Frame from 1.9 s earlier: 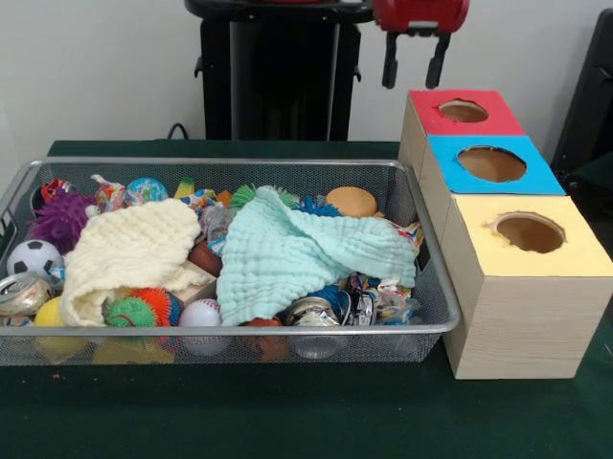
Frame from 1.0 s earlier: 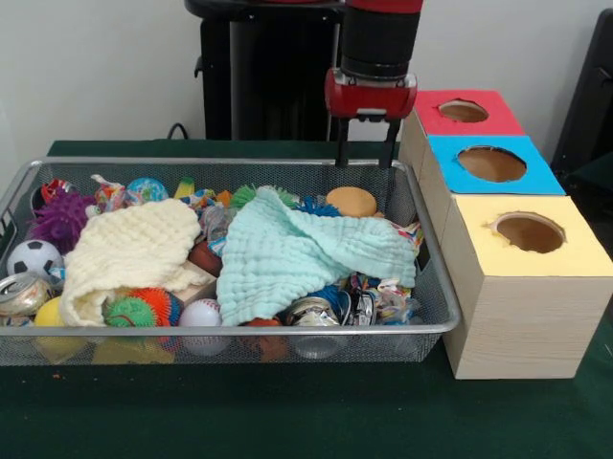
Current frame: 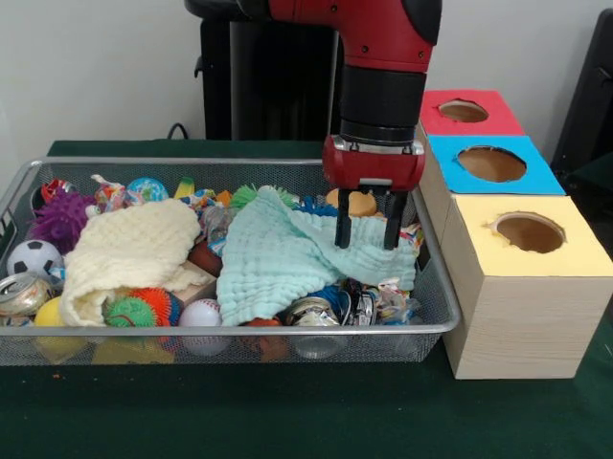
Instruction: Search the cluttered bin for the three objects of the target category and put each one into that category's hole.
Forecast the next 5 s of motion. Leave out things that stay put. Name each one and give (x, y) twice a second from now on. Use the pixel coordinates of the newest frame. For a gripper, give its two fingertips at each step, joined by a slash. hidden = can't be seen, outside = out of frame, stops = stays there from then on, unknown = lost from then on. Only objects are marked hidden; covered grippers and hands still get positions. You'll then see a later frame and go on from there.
gripper: (379, 246)/(345, 245) (397, 280)/(359, 279) (418, 304)/(377, 302) (417, 323)/(378, 321) (416, 326)/(377, 324) (416, 326)/(377, 323) (416, 322)/(376, 320) (413, 287)/(375, 285) (411, 273)/(373, 270) (402, 284)/(366, 282) (400, 294)/(366, 292)

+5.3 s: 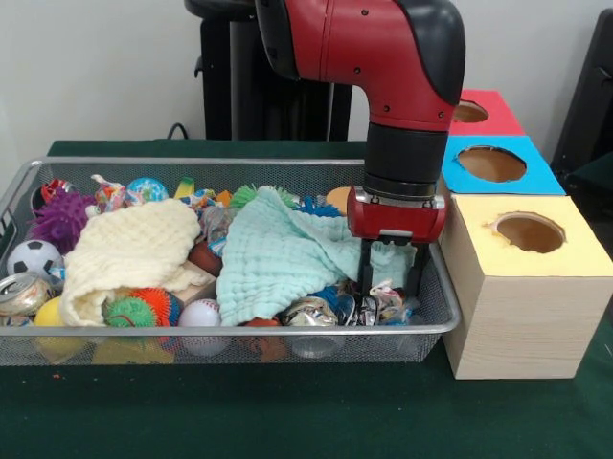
crushed clear plastic bottle: (399, 318) (399, 318) (399, 318) (399, 319) (399, 322) (398, 325) (398, 326) (395, 318) (388, 286) (381, 249) (382, 203)
crumpled colourful wrapper: (386, 298) (389, 298) (393, 299) (394, 299) (394, 299) (392, 300) (392, 300) (388, 290) (386, 250) (380, 273) (378, 301)
gripper: (400, 295)/(365, 293) (410, 295)/(375, 292) (420, 296)/(383, 294) (419, 306)/(382, 303) (413, 331)/(376, 328) (412, 338)/(377, 335) (411, 338)/(377, 336) (409, 331)/(375, 329) (402, 277)/(366, 276) (401, 236)/(364, 234) (387, 202)/(351, 202)

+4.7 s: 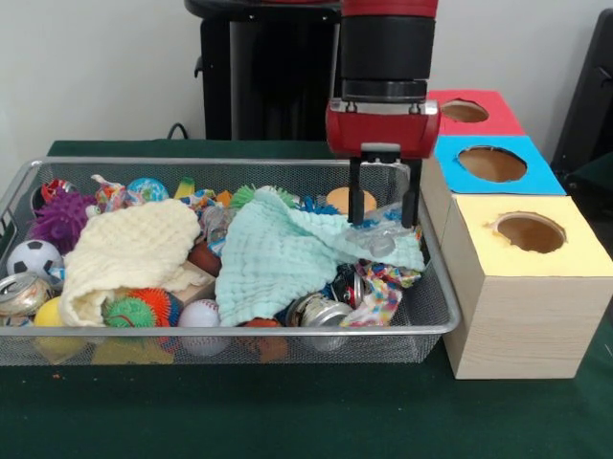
crushed clear plastic bottle: (377, 234) (385, 182) (418, 132) (461, 104) (500, 93) (511, 90) (503, 94) (497, 107) (493, 122) (492, 136) hidden
gripper: (394, 223)/(357, 221) (390, 174)/(355, 175) (431, 117)/(399, 122) (475, 88)/(452, 94) (511, 81)/(490, 87) (520, 78)/(504, 83) (512, 80)/(497, 85) (505, 87)/(491, 91) (498, 109)/(489, 112) (495, 121)/(493, 121) (491, 123)/(491, 123)

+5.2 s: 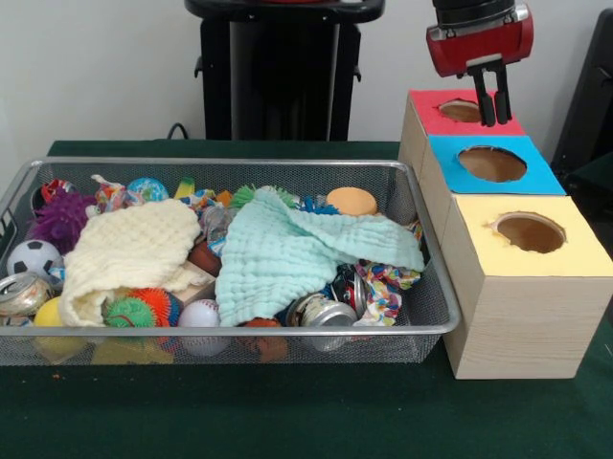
gripper: (492, 124)/(492, 124) (489, 131)/(489, 131) (467, 133)/(451, 136) (447, 135)/(408, 139) (402, 154)/(364, 156) (338, 168)/(303, 167) (287, 162)/(253, 159) (252, 159)/(220, 156) (235, 179)/(204, 176) (228, 189)/(199, 186) (228, 199)/(198, 195)

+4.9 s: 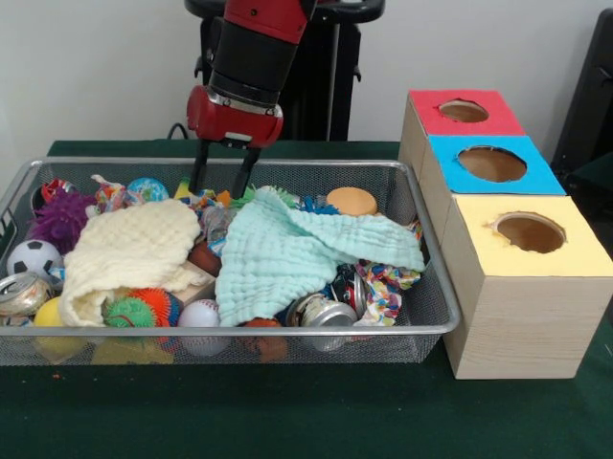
clear plastic bottle with blue label: (220, 234) (218, 240) (220, 242) (218, 240) (221, 243) (221, 249) (220, 255) (220, 262) (219, 264) (212, 267) (205, 268)
gripper: (227, 196)/(198, 193) (227, 213)/(198, 211) (241, 224)/(214, 223) (241, 222)/(214, 221) (248, 227)/(221, 226) (253, 236)/(225, 234) (247, 241)/(220, 241) (250, 250)/(223, 250) (248, 252)/(222, 253) (241, 262)/(225, 263) (224, 265)/(223, 265)

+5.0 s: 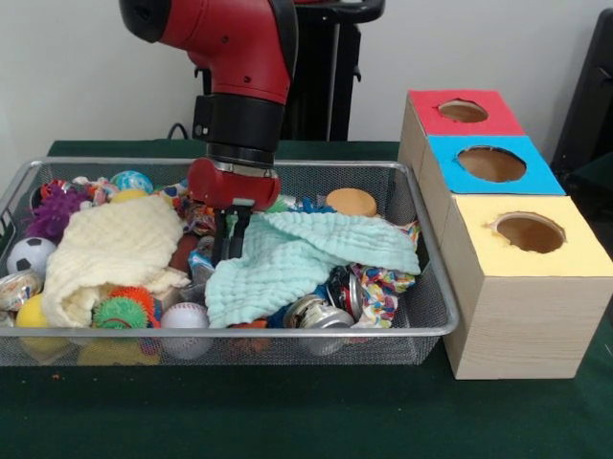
clear plastic bottle with blue label: (205, 268) (203, 267) (193, 262) (192, 263) (190, 262) (189, 239) (218, 210) (291, 184) (367, 152) (426, 112) (464, 96)
gripper: (224, 265)/(223, 265) (227, 265)/(210, 265) (196, 263)/(169, 262) (192, 266)/(174, 266) (191, 266)/(171, 266) (194, 248)/(171, 248) (220, 209)/(196, 211) (295, 183)/(271, 189) (378, 146)/(356, 155) (433, 105)/(411, 116) (468, 91)/(447, 102)

